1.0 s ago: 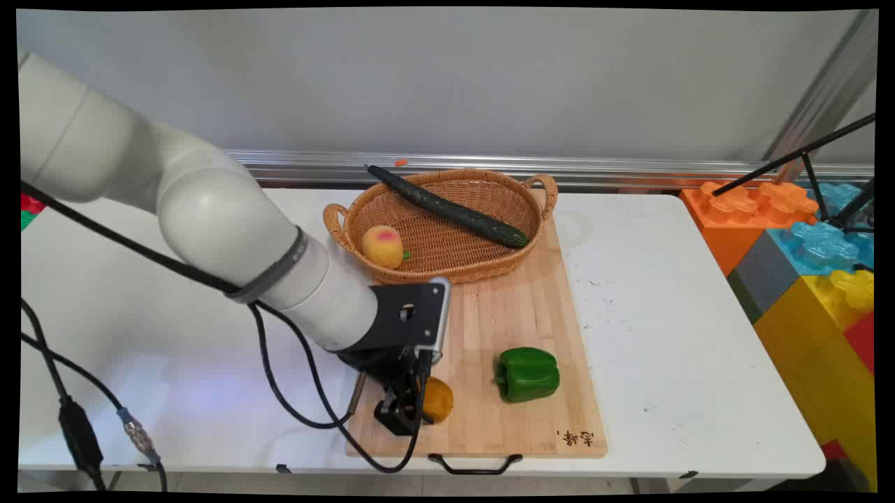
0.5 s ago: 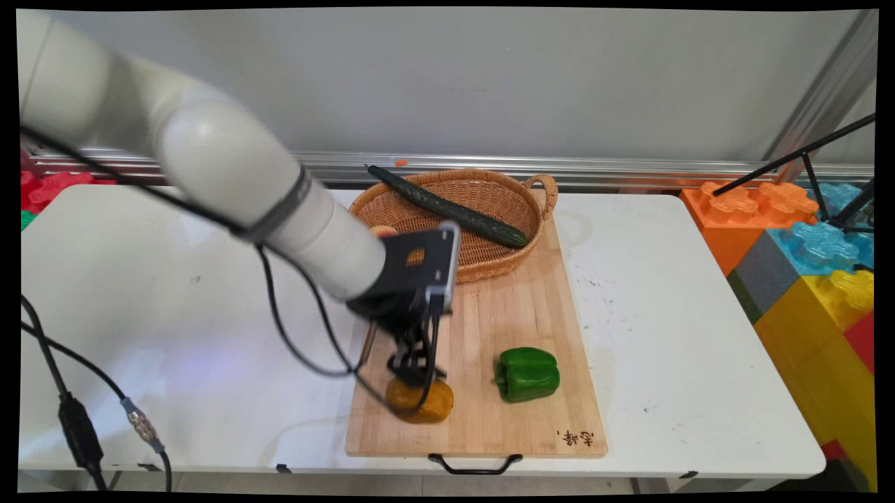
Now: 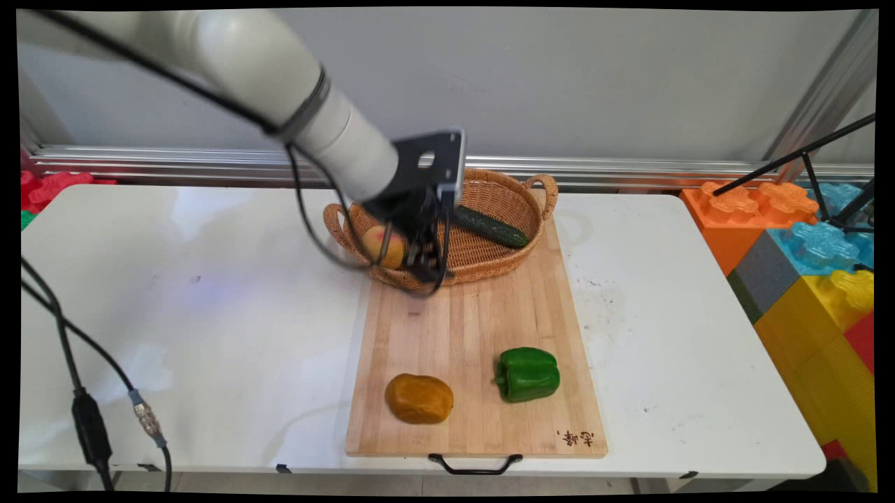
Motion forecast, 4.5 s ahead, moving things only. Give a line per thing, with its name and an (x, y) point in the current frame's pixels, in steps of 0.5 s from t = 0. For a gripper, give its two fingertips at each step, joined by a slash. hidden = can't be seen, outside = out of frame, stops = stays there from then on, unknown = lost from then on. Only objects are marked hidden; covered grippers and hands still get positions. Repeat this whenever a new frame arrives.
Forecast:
dark green cucumber: (449, 210) (449, 210) (449, 210) (450, 209) (452, 205) (454, 202) (463, 183) (464, 225) (465, 267) (466, 306)
black robot gripper: (429, 277)/(435, 247) (438, 241)/(445, 213) (441, 230)/(452, 202) (445, 230)/(455, 203) (449, 224)/(457, 201) (451, 217)/(458, 196) (463, 198)/(466, 176) (467, 241)/(468, 217) (471, 283)/(470, 258) (475, 323)/(473, 296)

